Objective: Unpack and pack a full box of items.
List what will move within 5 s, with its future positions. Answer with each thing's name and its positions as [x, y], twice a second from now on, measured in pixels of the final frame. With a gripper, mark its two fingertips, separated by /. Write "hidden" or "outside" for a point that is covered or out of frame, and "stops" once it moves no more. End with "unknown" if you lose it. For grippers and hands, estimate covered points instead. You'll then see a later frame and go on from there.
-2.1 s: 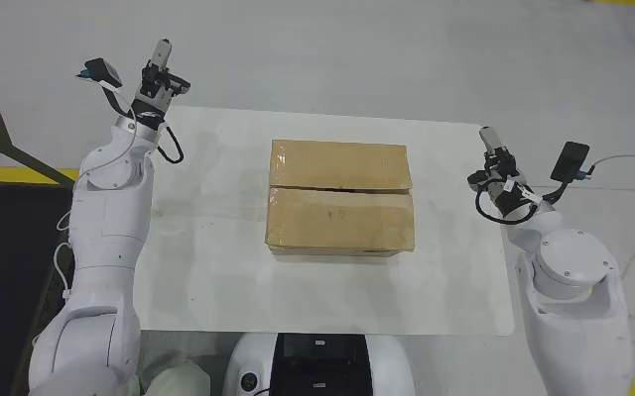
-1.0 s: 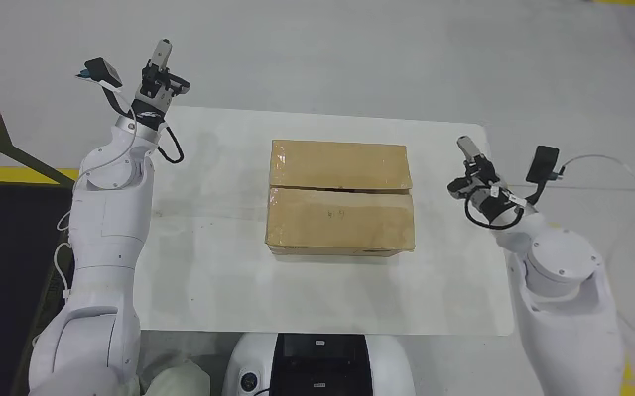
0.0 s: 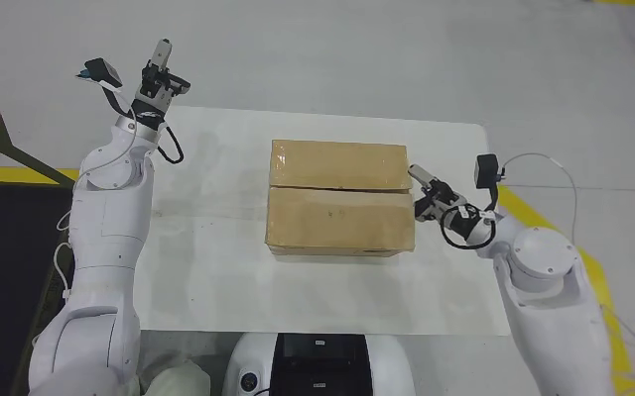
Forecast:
brown cardboard box: [339, 198] [339, 199] [339, 200] [338, 203] [337, 207] [337, 214] [336, 218] stops
robot's right gripper: [411, 165]/[415, 204] [414, 167]/[414, 206] [417, 178]/[414, 213] [415, 202]/[412, 230] [395, 249]/[405, 258] [375, 281]/[395, 286] [366, 288]/[391, 297] [362, 285]/[386, 295] [359, 281]/[380, 292] [381, 248]/[385, 261] [453, 188]/[439, 213]

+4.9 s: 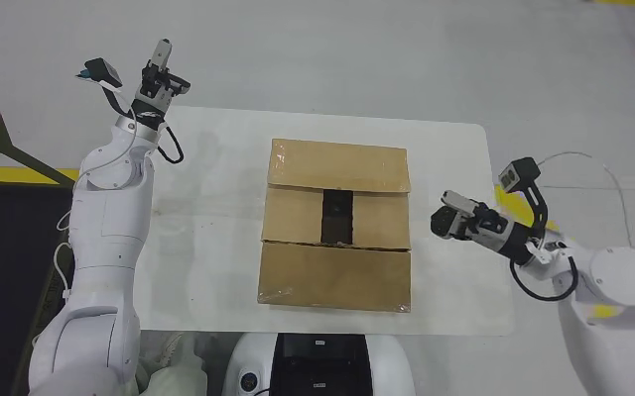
robot's left gripper: [181, 71]/[165, 41] [181, 71]/[165, 41] [181, 71]/[165, 41] [200, 82]/[180, 52] [246, 127]/[216, 112] [272, 163]/[238, 152] [290, 196]/[271, 183] [287, 205]/[271, 190] [283, 184]/[270, 168] [285, 150]/[262, 128] [295, 132]/[270, 105]
robot's right gripper: [446, 194]/[432, 217] [465, 176]/[447, 204] stops

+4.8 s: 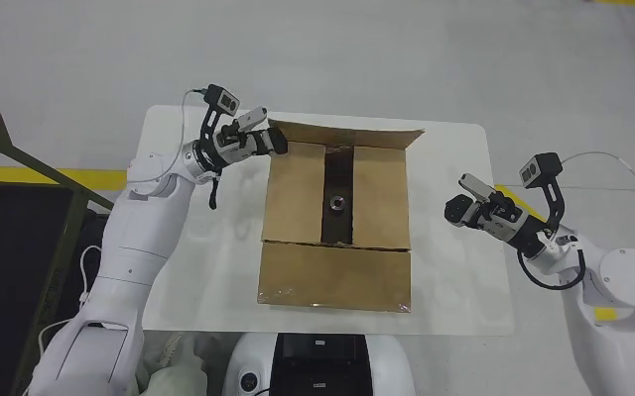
brown cardboard box: [337, 215] [337, 207] [337, 209] [337, 211] [336, 212] [337, 206] stops
robot's left gripper: [290, 137]/[261, 111] [302, 118]/[282, 91] [303, 93]/[296, 64] [289, 95]/[294, 72] [286, 115]/[296, 94] [274, 97]/[285, 75] [255, 89]/[254, 66] [224, 108]/[217, 99] [199, 119]/[185, 124] [170, 116]/[157, 114] [165, 110]/[149, 108]

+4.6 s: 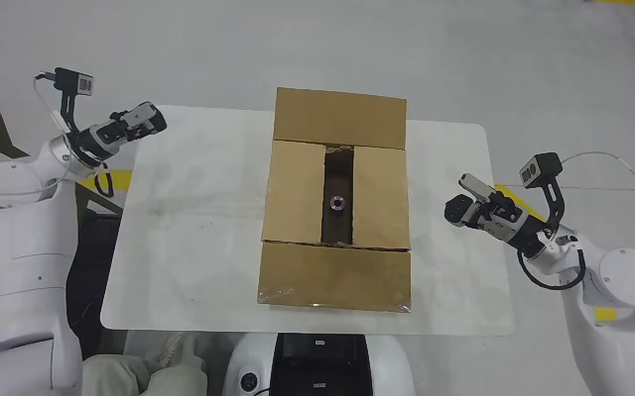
robot's right gripper: [465, 176]/[447, 204] [465, 176]/[447, 204] [460, 177]/[441, 204] [399, 188]/[400, 214] [344, 192]/[362, 214] [338, 190]/[357, 215] [335, 193]/[354, 217] [305, 204]/[332, 224] [294, 203]/[315, 225] [304, 189]/[311, 213] [269, 197]/[283, 214]

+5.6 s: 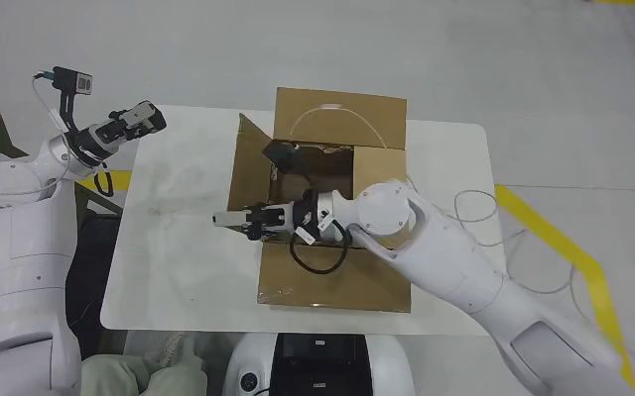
robot's left gripper: [165, 110]/[149, 108] [178, 97]/[147, 92] [223, 134]/[202, 124] [226, 141]/[215, 130] [231, 154]/[226, 143] [230, 141]/[219, 130] [249, 125]/[239, 121] [293, 149]/[306, 154] [309, 156]/[326, 164] [309, 156]/[326, 164] [332, 157]/[366, 155]
robot's right gripper: [215, 219]/[246, 224] [196, 229]/[235, 228] [193, 235]/[235, 231] [203, 235]/[243, 229] [225, 241]/[261, 232] [242, 243]/[275, 237] [283, 245]/[309, 243] [311, 262]/[328, 260] [317, 270]/[331, 269] [317, 270]/[331, 269] [317, 277]/[331, 277]

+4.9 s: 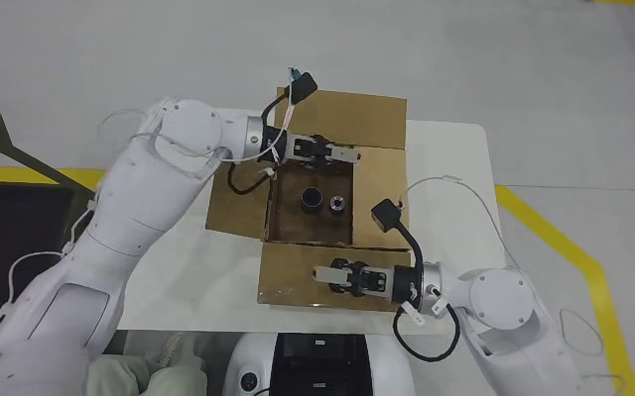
robot's left gripper: [327, 156]/[358, 157] [342, 169]/[379, 167] [351, 170]/[393, 173] [355, 171]/[399, 176] [370, 152]/[412, 158] [382, 156]/[420, 161] [377, 141]/[411, 142] [334, 122]/[362, 121] [306, 123]/[320, 120] [261, 122]/[249, 114] [229, 116]/[200, 97]
robot's right gripper: [315, 274]/[330, 273] [324, 289]/[339, 288] [316, 295]/[332, 295] [311, 296]/[328, 297] [312, 281]/[331, 289] [339, 238]/[352, 249] [370, 227]/[377, 236] [400, 217]/[404, 228] [421, 198]/[434, 217] [417, 191]/[431, 216] [407, 192]/[420, 218]

